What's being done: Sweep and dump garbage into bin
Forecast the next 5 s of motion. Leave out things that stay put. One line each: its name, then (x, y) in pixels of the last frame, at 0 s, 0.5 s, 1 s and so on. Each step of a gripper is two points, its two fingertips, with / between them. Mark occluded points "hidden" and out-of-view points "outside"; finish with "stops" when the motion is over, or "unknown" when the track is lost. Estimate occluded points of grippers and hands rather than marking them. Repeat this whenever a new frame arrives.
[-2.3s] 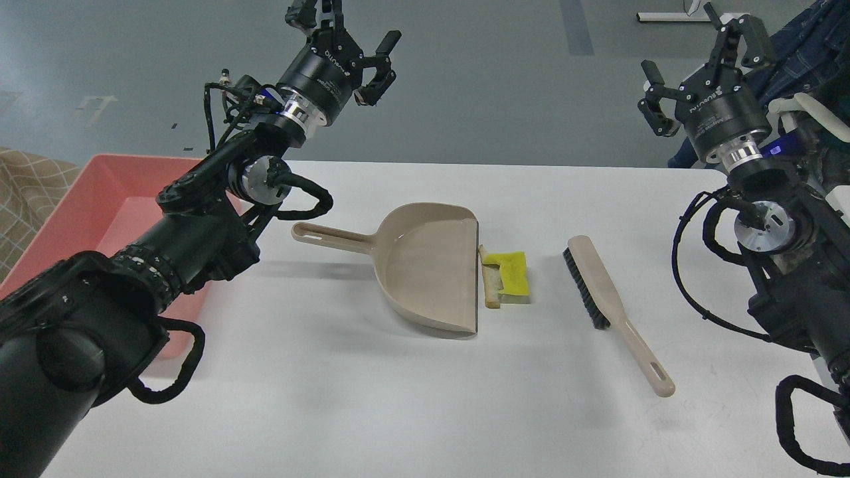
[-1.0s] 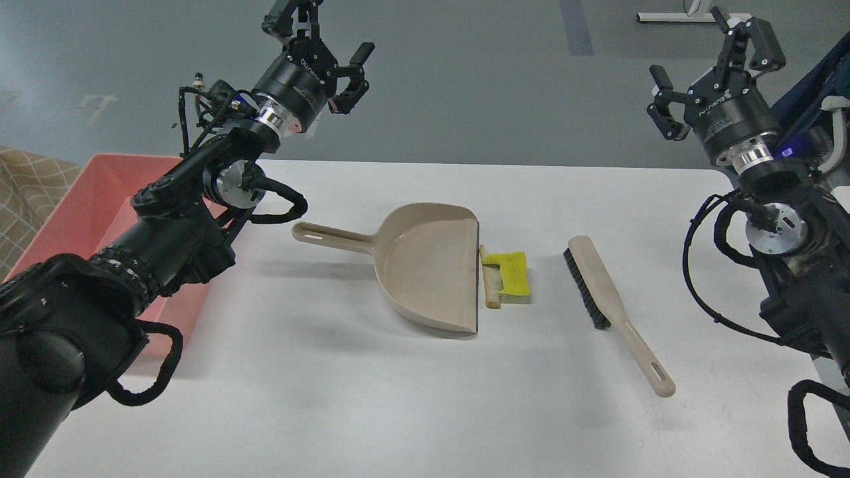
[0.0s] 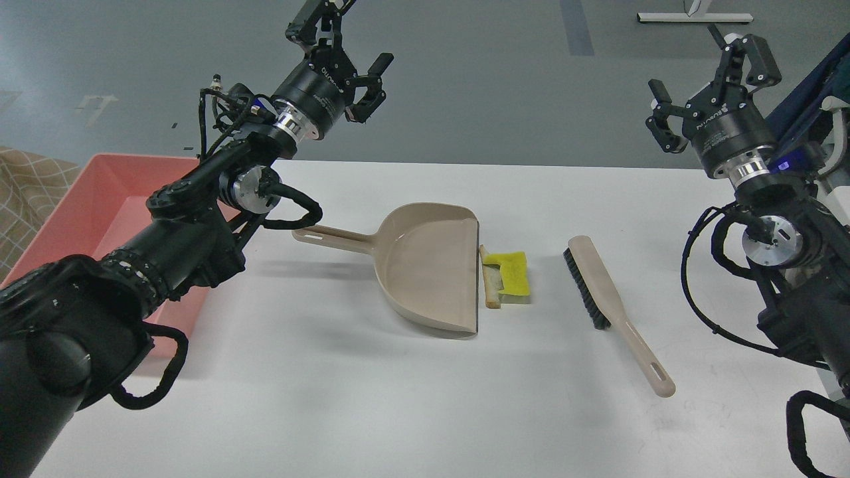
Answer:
robot's left gripper: outside/(387, 53) (379, 0)/(396, 60) (338, 58)/(334, 103) (342, 181)/(322, 196) (367, 234)/(341, 242) (360, 253)/(333, 263) (349, 249)/(324, 265) (346, 238)/(321, 257) (347, 225)/(325, 243) (344, 220)/(329, 234) (339, 225)/(339, 225)
robot's right gripper: (717, 26)/(658, 77) (709, 27)/(651, 79) (708, 28)/(651, 80) (694, 36)/(641, 88) stops

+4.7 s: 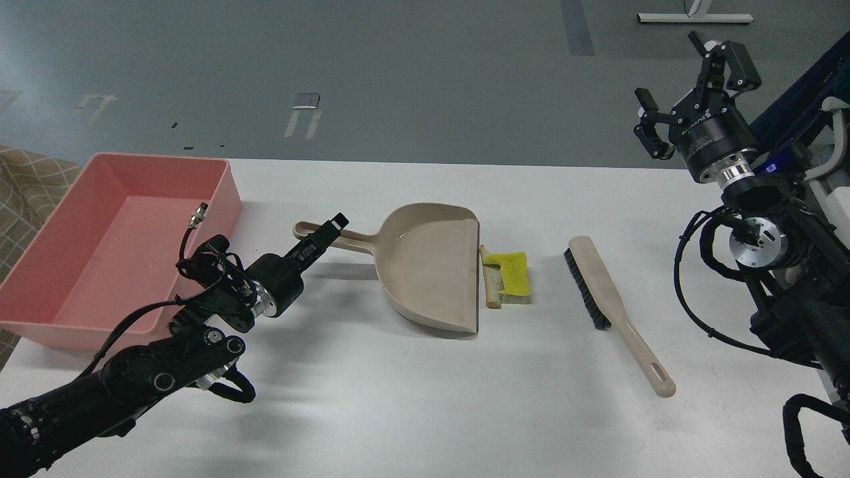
beige dustpan: (412, 263) (413, 261) (408, 254) (399, 236) (397, 231) (399, 241) (402, 252) (407, 260) stops
robot's left gripper: (342, 220)/(331, 230) (341, 225)/(341, 225) (335, 210)/(335, 210) (328, 190)/(328, 190) (325, 177)/(325, 177) (330, 182)/(330, 182) (336, 191)/(336, 191) (341, 205)/(341, 205) stops
robot's right gripper: (697, 34)/(644, 86) (697, 32)/(644, 85) (695, 30)/(642, 82) (694, 35)/(653, 93) (689, 143)/(702, 185) (711, 245)/(748, 268) (705, 301)/(750, 317) (687, 318)/(732, 333) (671, 325)/(716, 338) (644, 333)/(687, 343) (630, 335)/(660, 340)

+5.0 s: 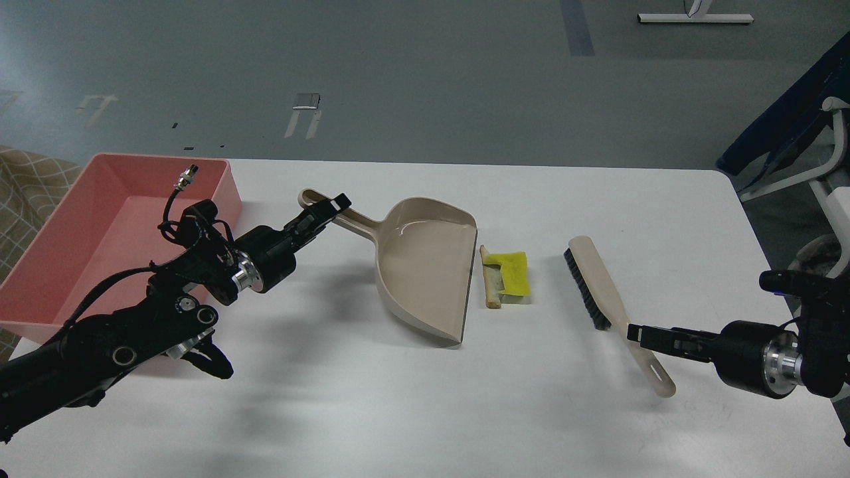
beige dustpan: (409, 262) (409, 262) (409, 262) (409, 262) (411, 262) (413, 262) (413, 263) (413, 263) (415, 263) (416, 251) (406, 208)
beige hand brush: (614, 308) (614, 308) (614, 308) (614, 309) (614, 307) (615, 303) (584, 303) (520, 296) (471, 270) (524, 247) (602, 245)
yellow sponge piece: (510, 275) (510, 275) (510, 275) (510, 275) (510, 275) (510, 275) (510, 275) (478, 268) (411, 256) (418, 244) (412, 205)
bread crust piece: (490, 279) (490, 279) (490, 279) (490, 279) (490, 279) (490, 279) (490, 279) (473, 284) (430, 278) (437, 264) (435, 220)
robot's left gripper: (344, 205)/(344, 205) (344, 205)/(344, 205) (344, 205)/(344, 205) (344, 204)/(344, 204) (344, 204)/(344, 204) (349, 204)/(349, 204) (349, 207)/(349, 207) (349, 207)/(349, 207) (349, 207)/(349, 207) (348, 203)/(348, 203) (336, 168)/(336, 168)
robot's right gripper: (629, 335)/(659, 339) (617, 331)/(647, 337) (604, 334)/(633, 339) (608, 336)/(626, 340) (619, 340)/(619, 340) (619, 334)/(619, 334) (590, 333)/(590, 333) (526, 328)/(526, 328) (468, 303)/(468, 303) (521, 276)/(521, 276) (617, 271)/(617, 271)

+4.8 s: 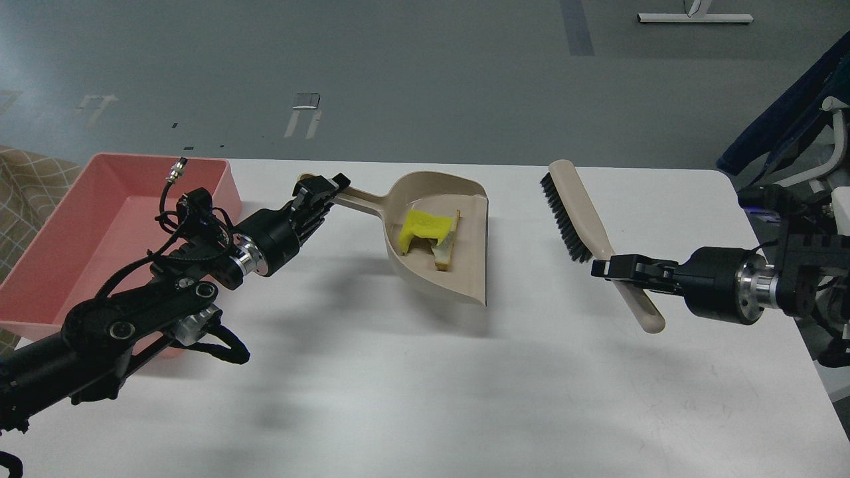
beige dustpan: (417, 231) (388, 168) (315, 121) (229, 123) (149, 157) (102, 185) (75, 185) (50, 186) (47, 125) (50, 43) (194, 24)
beige hand brush: (595, 239) (614, 256) (619, 263) (616, 268) (614, 271) (613, 272) (610, 273) (607, 274) (607, 274) (609, 272) (630, 269)
yellow sponge piece: (424, 228) (391, 166) (319, 119) (232, 121) (155, 153) (116, 179) (103, 179) (94, 181) (155, 198) (199, 210) (198, 216)
bread crust piece: (445, 244) (417, 179) (352, 130) (270, 131) (193, 162) (150, 190) (131, 196) (116, 202) hidden hidden hidden
robot's left gripper: (344, 188)/(344, 188) (307, 133)/(307, 133) (205, 81)/(205, 81) (102, 84)/(102, 84) (19, 126)/(19, 126) outside outside outside outside outside outside
robot's right gripper: (594, 273)/(594, 273) (623, 289)/(623, 289) (621, 296)/(621, 296) (619, 298)/(619, 298) (618, 304)/(618, 304) (617, 304)/(617, 304) (617, 304)/(617, 304) (609, 306)/(609, 306) (609, 307)/(609, 307) (611, 304)/(611, 304) (630, 302)/(630, 302)

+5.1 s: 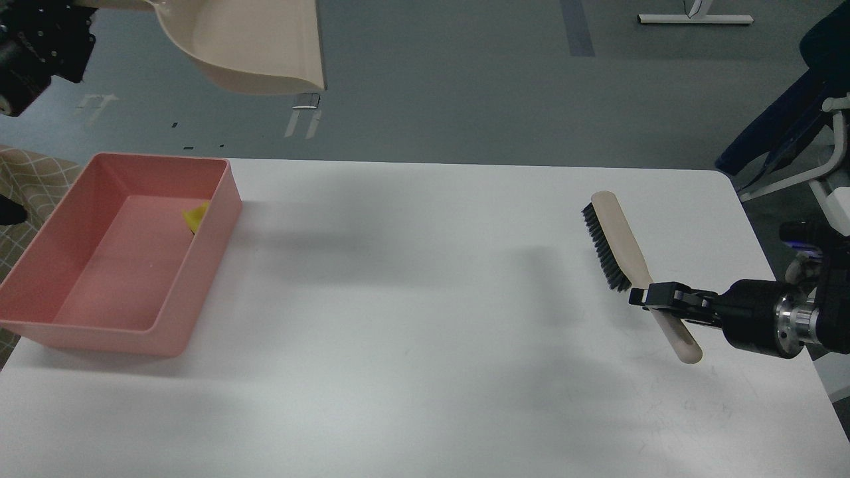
beige dustpan: (227, 29) (368, 127) (431, 207) (439, 241) (439, 253) (440, 255) (440, 261) (439, 267) stops
beige hand brush: (635, 270) (660, 284) (669, 287) (672, 292) (671, 294) (669, 295) (668, 295) (666, 295) (663, 298) (662, 310) (667, 313)
robot's left gripper: outside (269, 83)/(269, 83) (365, 164)/(365, 164) (368, 193)/(368, 193) (371, 200)/(371, 200) (371, 200)/(369, 204) (373, 190)/(359, 218) (365, 207)/(350, 239) (358, 244)/(342, 275) (331, 249)/(314, 278) (276, 156)/(277, 200)
robot's right gripper: (635, 302)/(635, 302) (661, 315)/(661, 315) (671, 318)/(671, 318) (674, 324)/(674, 324) (673, 325)/(673, 325) (671, 326)/(671, 326) (670, 325)/(670, 325) (669, 326)/(669, 326) (663, 327)/(663, 327) (662, 340)/(662, 340) (669, 342)/(669, 342)

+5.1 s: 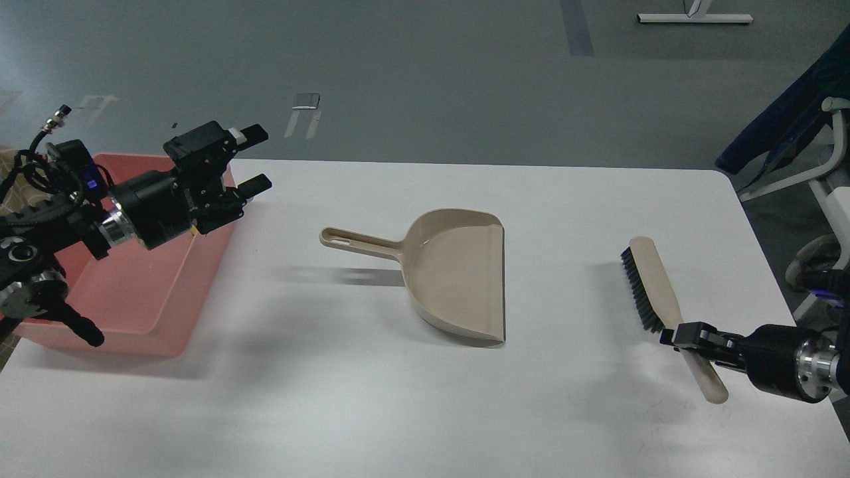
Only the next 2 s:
beige hand brush: (668, 313) (670, 317) (639, 320) (631, 320) (631, 320)
robot's left gripper: (260, 132)/(265, 178) (225, 70)/(241, 123) (207, 39)/(226, 95) (206, 36)/(225, 93) outside/(198, 34)
robot's right gripper: (668, 342)/(669, 343) (665, 343)/(677, 350) (655, 337)/(682, 353) (672, 323)/(713, 346) (726, 144)/(749, 188)

